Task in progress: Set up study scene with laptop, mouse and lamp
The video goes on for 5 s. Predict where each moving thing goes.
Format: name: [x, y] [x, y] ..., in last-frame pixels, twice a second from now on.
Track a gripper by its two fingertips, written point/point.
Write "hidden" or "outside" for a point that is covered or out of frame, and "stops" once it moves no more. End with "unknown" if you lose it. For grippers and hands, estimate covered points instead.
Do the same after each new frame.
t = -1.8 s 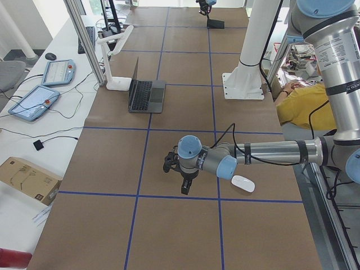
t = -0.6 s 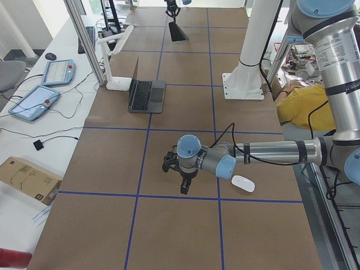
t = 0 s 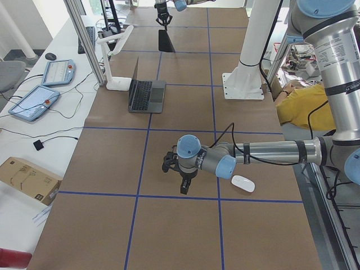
black mouse pad: [166, 42] [164, 50] [162, 54] [161, 55] [160, 56] [159, 56] [159, 57] [159, 60] [160, 64] [159, 67] [157, 67]
robot's right gripper: [167, 32]/[167, 32] [161, 42]/[161, 42] [154, 47]/[154, 47] [151, 51]/[152, 51] [151, 54]/[151, 54] [150, 52]/[150, 52] [149, 52]/[149, 52] [150, 59]/[150, 59] [151, 64]/[151, 64] [149, 67]/[149, 67] [148, 66]/[148, 66]

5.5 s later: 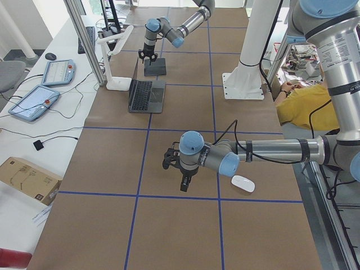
robot's left gripper: [185, 188]/[190, 170] [184, 186]/[190, 169] [190, 182]/[196, 165] [207, 187]/[212, 169] [217, 184]/[221, 167] [227, 187]/[231, 170] [232, 189]/[236, 173] [235, 189]/[239, 174] [240, 188]/[244, 173] [242, 190]/[247, 175] [243, 191]/[248, 177]
robot's right gripper: [144, 64]/[151, 66] [145, 60]/[155, 59] [151, 51]/[158, 46] [161, 38]/[164, 33] [172, 25]/[173, 20] [175, 22]/[176, 18] stops

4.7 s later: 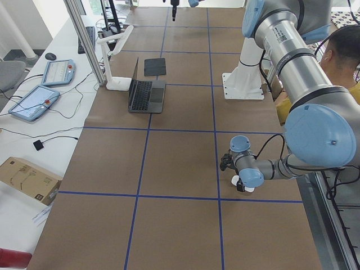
white computer mouse: [243, 183] [243, 183] [243, 182] [243, 181] [243, 172] [237, 160] [225, 149] [209, 132] [197, 111] [186, 89] [177, 77]
robot's left gripper: [242, 190]/[248, 176] [243, 192]/[248, 177] [243, 191]/[248, 179] [244, 189]/[248, 180] [246, 179]/[249, 169] [242, 167]/[245, 157] [227, 155]/[229, 145] [210, 138]/[212, 129] [197, 116]/[198, 108] [188, 94]/[189, 88] [180, 81]/[180, 75]

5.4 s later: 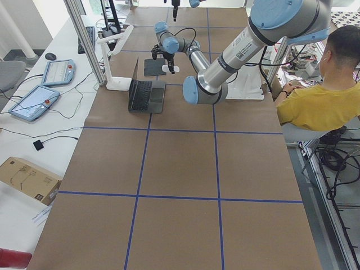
white computer mouse: [170, 69] [166, 66] [162, 64] [159, 63] [158, 64] [156, 65] [156, 67] [155, 68] [155, 70] [155, 70] hidden
robot's left gripper: [174, 74]/[174, 69] [167, 71]/[166, 65] [163, 69]/[162, 64] [162, 68]/[161, 63] [159, 70]/[158, 65] [158, 71]/[157, 65] [158, 71]/[157, 65] [159, 71]/[157, 63] [159, 69]/[158, 61] [165, 67]/[165, 58] [168, 78]/[170, 69]

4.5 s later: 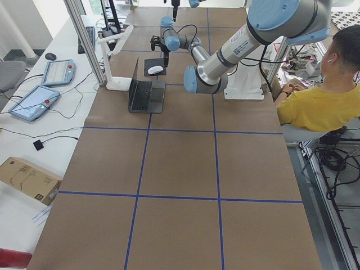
robot's left gripper: [166, 67]/[166, 58] [168, 80]/[170, 70] [160, 105]/[166, 94] [151, 139]/[159, 126] [153, 189]/[161, 171] [159, 209]/[165, 189] [154, 205]/[161, 184] [154, 200]/[162, 180] stops
robot's right gripper: [175, 23]/[176, 18] [175, 22]/[175, 17] [174, 20]/[175, 15] [177, 9]/[176, 4] [180, 4]/outside [180, 3]/outside [178, 3]/outside stops

